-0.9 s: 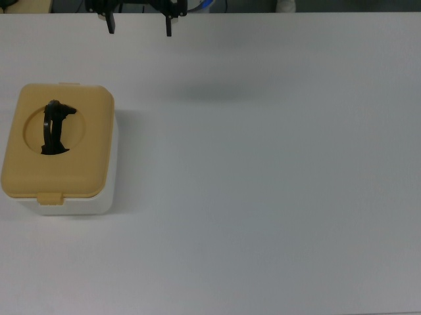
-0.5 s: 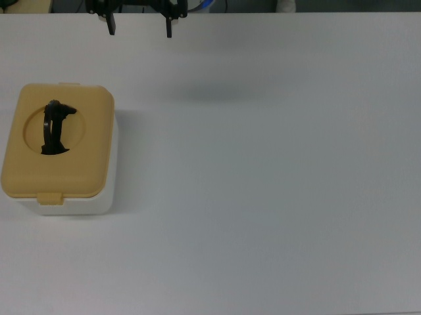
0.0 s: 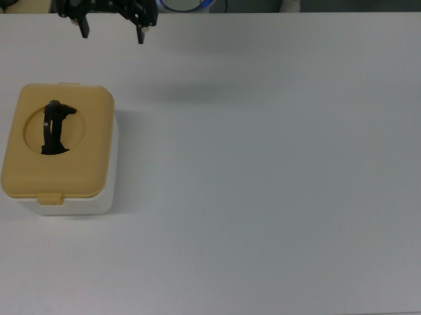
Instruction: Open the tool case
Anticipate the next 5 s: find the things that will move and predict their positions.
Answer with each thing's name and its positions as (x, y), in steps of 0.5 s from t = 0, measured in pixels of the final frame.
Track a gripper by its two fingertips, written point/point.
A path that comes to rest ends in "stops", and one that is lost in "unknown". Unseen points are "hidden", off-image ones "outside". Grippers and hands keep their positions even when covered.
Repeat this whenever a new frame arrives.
yellow lid with black handle: (59, 140) (59, 140) (59, 140) (59, 140) (59, 140) (59, 140) (58, 139) (71, 135) (148, 127) (203, 132) (228, 146)
gripper: (88, 35)/(139, 41) (53, 56)/(104, 63) (24, 71)/(76, 77) (19, 104)/(69, 109) (30, 119)/(71, 123) (47, 125)/(61, 126) (50, 125)/(56, 125) (50, 116)/(56, 117) (136, 107)/(142, 107) (202, 115)/(207, 114) (231, 134)/(235, 134)

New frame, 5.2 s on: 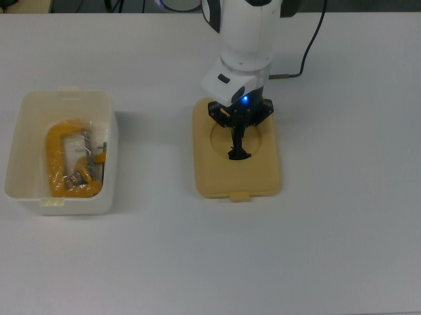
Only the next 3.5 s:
yellow lid with black handle: (236, 147) (237, 154) (234, 156) stops
gripper: (236, 135)/(241, 135) (237, 145)/(242, 145) (224, 145)/(245, 145) (168, 121)/(212, 129) (110, 56)/(160, 68) (107, 29)/(157, 38) (104, 11)/(153, 19) (108, 13)/(156, 20)

